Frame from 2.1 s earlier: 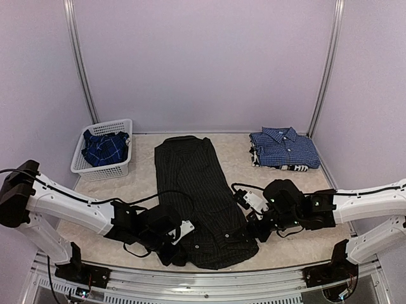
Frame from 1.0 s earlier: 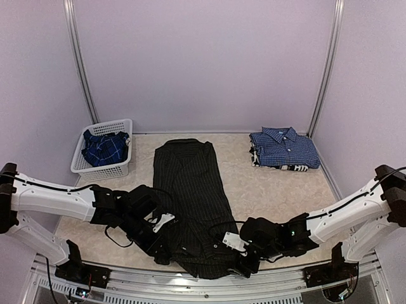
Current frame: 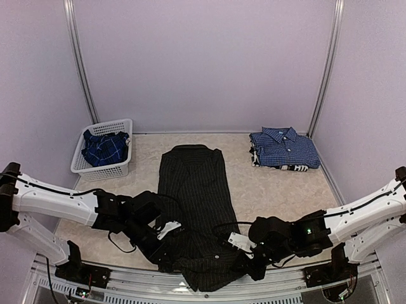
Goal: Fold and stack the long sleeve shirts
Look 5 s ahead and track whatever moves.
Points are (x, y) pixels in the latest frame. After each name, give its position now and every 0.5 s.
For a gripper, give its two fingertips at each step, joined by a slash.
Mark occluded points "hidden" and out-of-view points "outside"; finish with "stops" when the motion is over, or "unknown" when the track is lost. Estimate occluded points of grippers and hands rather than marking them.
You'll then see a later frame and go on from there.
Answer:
black pinstriped shirt: (197, 216) (196, 203) (195, 196) (195, 192) stops
robot's left gripper: (175, 266)/(175, 266) (175, 225)/(175, 225) (173, 207)/(173, 207) (170, 200)/(170, 200) (169, 194)/(170, 194) (158, 188)/(165, 187) (159, 174)/(172, 174) (171, 201)/(185, 201) (167, 199)/(185, 202) (163, 190)/(183, 194) (156, 214)/(175, 220)
robot's right gripper: (231, 270)/(231, 269) (227, 219)/(227, 219) (218, 194)/(218, 193) (213, 189)/(214, 189) (214, 178)/(222, 174) (222, 164)/(233, 158) (210, 191)/(220, 185) (212, 200)/(225, 192) (219, 195)/(235, 183) (223, 218)/(234, 200) (224, 227)/(232, 208)

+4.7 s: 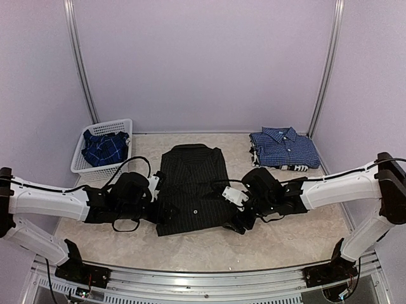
black pinstriped shirt: (195, 191) (195, 191) (195, 191) (204, 206) (212, 214) (216, 215) (218, 216) (218, 216) (216, 220) (214, 218) (212, 204)
robot's left gripper: (161, 205)/(179, 211) (159, 217)/(177, 225) (161, 220)/(179, 229) (173, 228)/(187, 249) (181, 240)/(190, 266) (187, 242)/(194, 267) (189, 248)/(192, 268) (189, 253)/(189, 256) (193, 267)/(193, 267) (184, 229)/(184, 229) (186, 184)/(186, 184)
robot's right gripper: (223, 226)/(232, 207) (225, 230)/(232, 213) (224, 225)/(225, 224) (232, 242)/(233, 241) (244, 246)/(244, 246) (251, 246)/(251, 245) (252, 247)/(252, 247) (252, 247)/(252, 247) (254, 258)/(254, 258) (245, 232)/(245, 232) (238, 190)/(239, 190)

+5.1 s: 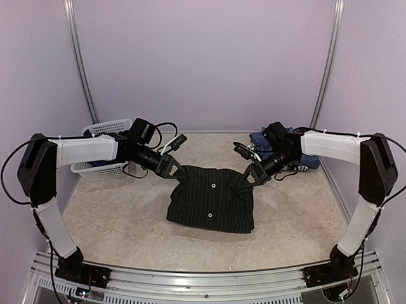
robot's left gripper: (188, 177)/(188, 177) (196, 174)/(197, 174) (189, 172)/(195, 171) (174, 158)/(184, 158) (203, 176)/(212, 177) (199, 192)/(208, 192) (199, 181)/(209, 183) (188, 207)/(198, 210) (186, 199)/(198, 202) (201, 199)/(213, 206) (208, 213)/(219, 221)
robot's right gripper: (238, 187)/(239, 187) (245, 186)/(246, 187) (249, 187)/(254, 189) (251, 170)/(258, 169) (233, 187)/(239, 186) (236, 192)/(242, 192) (225, 206)/(230, 203) (233, 226)/(238, 224) (232, 207)/(242, 200) (225, 174)/(238, 170) (220, 179)/(229, 175)

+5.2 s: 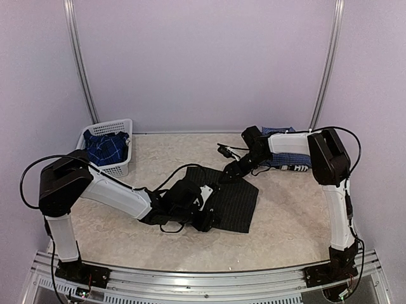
black pinstriped shirt: (215, 199) (215, 199) (216, 198) (216, 198) (225, 185) (235, 166) (230, 166) (202, 213) (232, 179) (247, 195) (235, 206)
robot's left gripper: (208, 213)/(219, 221) (208, 213)/(220, 221) (208, 213)/(220, 222) (208, 213)/(219, 222) (207, 213)/(219, 221) (183, 183)/(206, 194) (138, 159)/(163, 159) (131, 160)/(156, 160) (129, 161)/(154, 160) (133, 167)/(158, 167) (129, 166)/(154, 166)
robot's right gripper: (220, 182)/(229, 178) (226, 180)/(234, 175) (233, 175)/(241, 172) (227, 180)/(232, 178) (226, 192)/(227, 191) (241, 157)/(242, 156) (225, 166)/(226, 164) (189, 213)/(191, 209) (235, 166)/(237, 164) (237, 183)/(241, 178) (202, 226)/(214, 210)

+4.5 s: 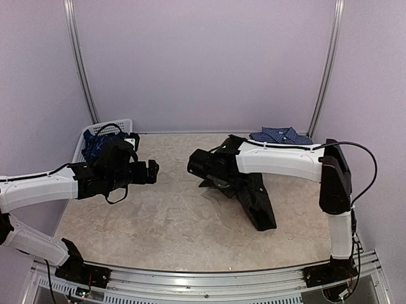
black pinstriped shirt: (247, 195) (236, 206) (226, 215) (226, 210) (226, 210) (226, 212) stops
robot's left gripper: (133, 167)/(158, 167) (129, 166)/(154, 166) (132, 174)/(156, 172) (167, 206)/(186, 201) (183, 218)/(193, 214) (186, 206)/(187, 206) (193, 181)/(199, 179) (178, 190)/(193, 188) (177, 218)/(196, 218) (193, 227)/(206, 224) (183, 212)/(193, 208)
robot's right gripper: (237, 183)/(241, 178) (202, 226)/(214, 210) (189, 225)/(211, 203) (229, 184)/(250, 176) (233, 174)/(246, 172) (232, 175)/(234, 174) (257, 193)/(259, 194) (263, 200)/(280, 204) (248, 189)/(266, 186) (250, 191)/(263, 190) (247, 194)/(254, 195)

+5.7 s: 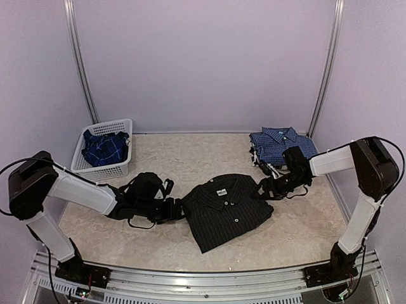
black pinstriped shirt: (226, 211) (225, 212) (223, 213) (230, 189) (245, 161) (263, 134) (267, 108) (278, 122) (285, 139) stops
robot's left gripper: (177, 217)/(191, 213) (188, 219)/(197, 216) (188, 218)/(197, 216) (178, 211)/(188, 209) (165, 191)/(176, 189) (168, 193)/(178, 192) (172, 194)/(182, 192) (173, 196)/(184, 194) (176, 199)/(187, 197) (197, 177)/(208, 176) (195, 186)/(205, 185)
robot's right gripper: (252, 197)/(261, 198) (244, 203)/(249, 205) (240, 207)/(243, 210) (243, 202)/(243, 202) (256, 136)/(256, 136) (289, 127)/(289, 127) (280, 90)/(280, 90) (301, 148)/(301, 148) (304, 138)/(305, 140) (307, 133)/(313, 139) (304, 128)/(318, 131)

